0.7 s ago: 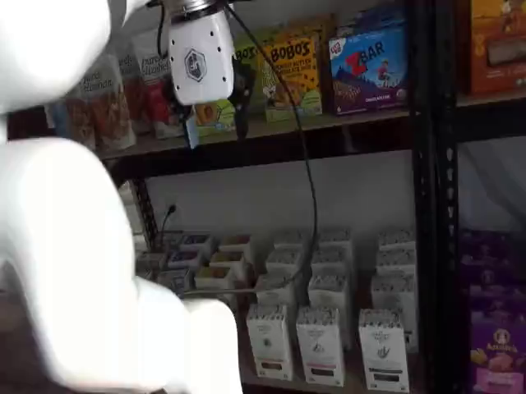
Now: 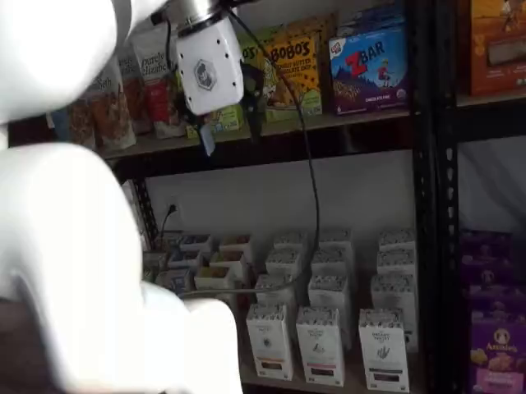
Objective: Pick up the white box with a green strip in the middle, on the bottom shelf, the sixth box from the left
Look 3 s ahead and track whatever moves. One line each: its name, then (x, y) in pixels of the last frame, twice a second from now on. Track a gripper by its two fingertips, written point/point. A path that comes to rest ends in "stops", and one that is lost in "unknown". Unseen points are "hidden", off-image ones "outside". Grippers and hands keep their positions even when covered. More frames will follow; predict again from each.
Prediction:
gripper: (212, 149)/(255, 137) (237, 193)/(278, 186) (263, 248)/(301, 243) (281, 291)/(318, 288) (291, 312)/(327, 311) (302, 331)/(335, 330) (319, 328)/(351, 328)

